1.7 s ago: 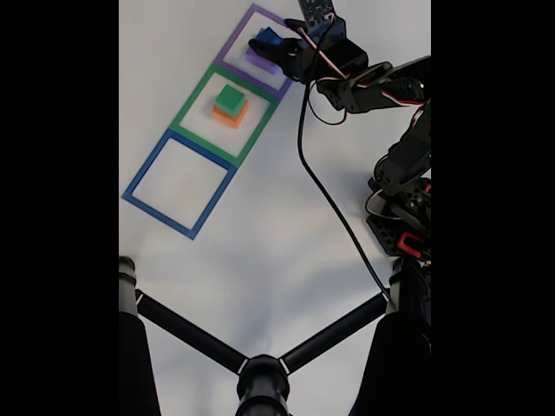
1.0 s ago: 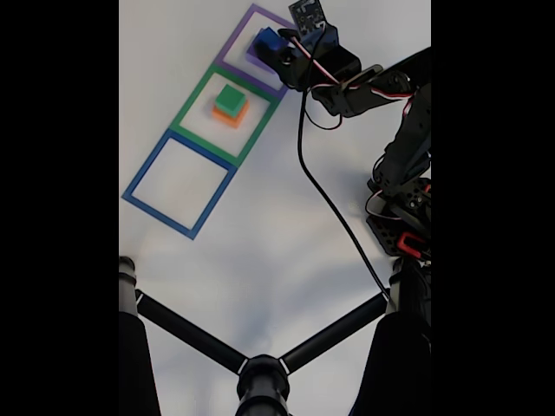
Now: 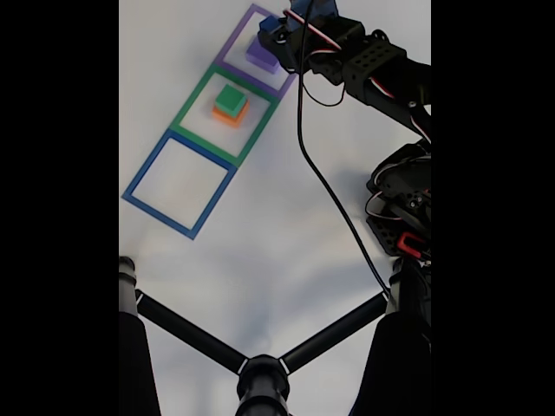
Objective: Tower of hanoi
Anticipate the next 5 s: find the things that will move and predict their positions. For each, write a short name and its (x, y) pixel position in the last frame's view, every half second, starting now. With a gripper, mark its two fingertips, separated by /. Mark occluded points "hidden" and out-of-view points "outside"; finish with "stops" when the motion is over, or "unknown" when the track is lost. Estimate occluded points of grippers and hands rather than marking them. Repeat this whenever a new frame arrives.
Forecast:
small blue cube: (271, 28) (290, 38) (297, 57) (255, 86) (240, 91) (234, 95) (231, 94) stops
black robot gripper: (258, 34)/(277, 21) (280, 50)/(297, 31) (288, 71)/(305, 49) (245, 95)/(261, 76) (230, 99)/(245, 81) (224, 103)/(237, 85) (220, 102)/(234, 84) (214, 94)/(231, 73) (209, 84)/(229, 59) (268, 39)/(288, 26) (312, 8)/(331, 0)

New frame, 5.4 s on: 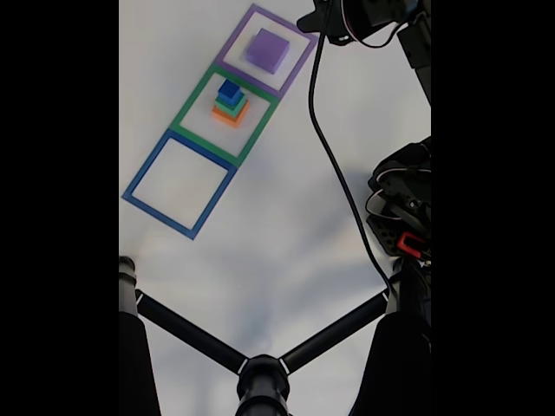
black robot gripper: (297, 24)/(317, 2) (280, 37)/(309, 12) (263, 50)/(301, 22) (246, 63)/(292, 32) (243, 66)/(288, 34) (241, 67)/(284, 36) (243, 61)/(280, 36) (247, 51)/(278, 34) (238, 31)/(266, 20) (228, 10)/(254, 6) (227, 38)/(252, 18)

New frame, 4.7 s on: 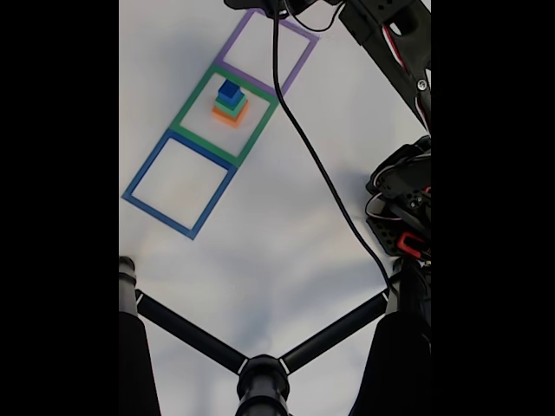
large purple block: hidden hidden (245, 91) (222, 121) (199, 151) (180, 175) (180, 177) stops
black robot gripper: (225, 2)/(250, 0) (229, 63)/(254, 30) (234, 124)/(258, 61) (213, 150)/(231, 95) (191, 176)/(205, 129) (174, 197)/(182, 156) (171, 200)/(179, 156) (167, 204)/(175, 155) (179, 178)/(186, 135) (214, 110)/(220, 86) (232, 87)/(245, 65)

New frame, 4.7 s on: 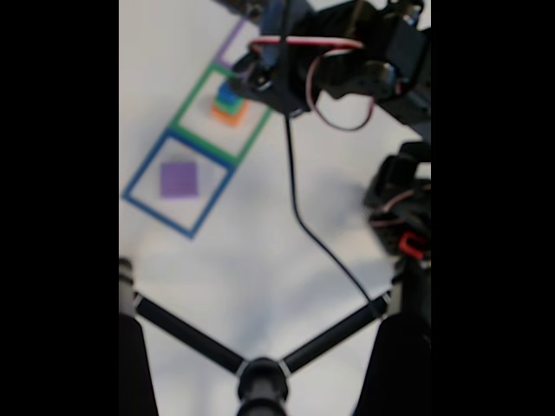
small blue cube: (229, 92) (229, 92) (229, 92) (229, 92) (229, 92) (229, 92) (229, 92) (229, 92) (220, 76) (217, 62) (238, 71)
black robot gripper: (228, 83)/(234, 67) (234, 90)/(252, 65) (240, 97)/(271, 62) (232, 106)/(260, 71) (224, 114)/(249, 80) (214, 115)/(240, 80) (214, 108)/(235, 80) (216, 99)/(231, 81) (208, 84)/(222, 65) (205, 72)/(220, 49) (227, 87)/(242, 58)

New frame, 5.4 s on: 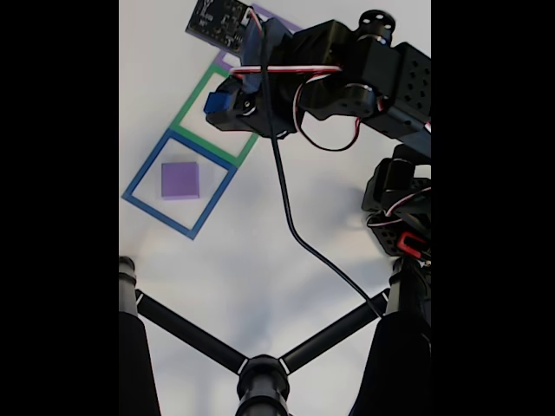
small blue cube: (217, 104) (194, 136) (176, 163) (177, 170) (177, 175) stops
black robot gripper: (206, 119)/(218, 91) (185, 148)/(193, 124) (167, 174)/(173, 151) (167, 185)/(173, 158) (166, 199)/(173, 163) (146, 185)/(155, 141) (200, 88)/(206, 74) (273, 54)/(284, 39) (251, 84)/(283, 47) (232, 103)/(266, 62) (221, 117)/(251, 75)

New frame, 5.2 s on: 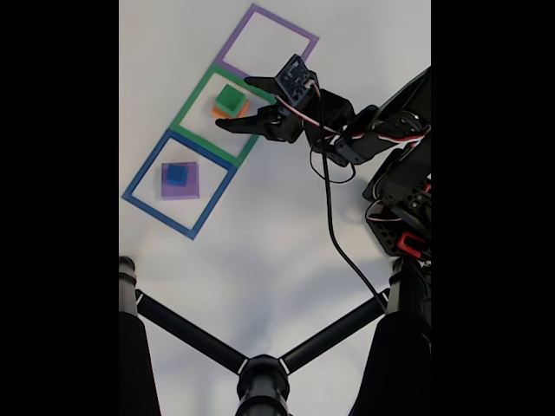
green block: (230, 101) (230, 101) (230, 101) (243, 81) (264, 49) (285, 16) (304, 15) (322, 21) (296, 32) (274, 42) (265, 49)
black robot gripper: (216, 122)/(245, 80) (212, 124)/(238, 85) (214, 113)/(234, 86) (227, 85)/(245, 67) (247, 51)/(266, 36) (267, 17)/(288, 6) (286, 14)/(308, 2) (305, 19)/(328, 5) (280, 32)/(302, 19) (259, 44)/(281, 30) (251, 50)/(271, 36)

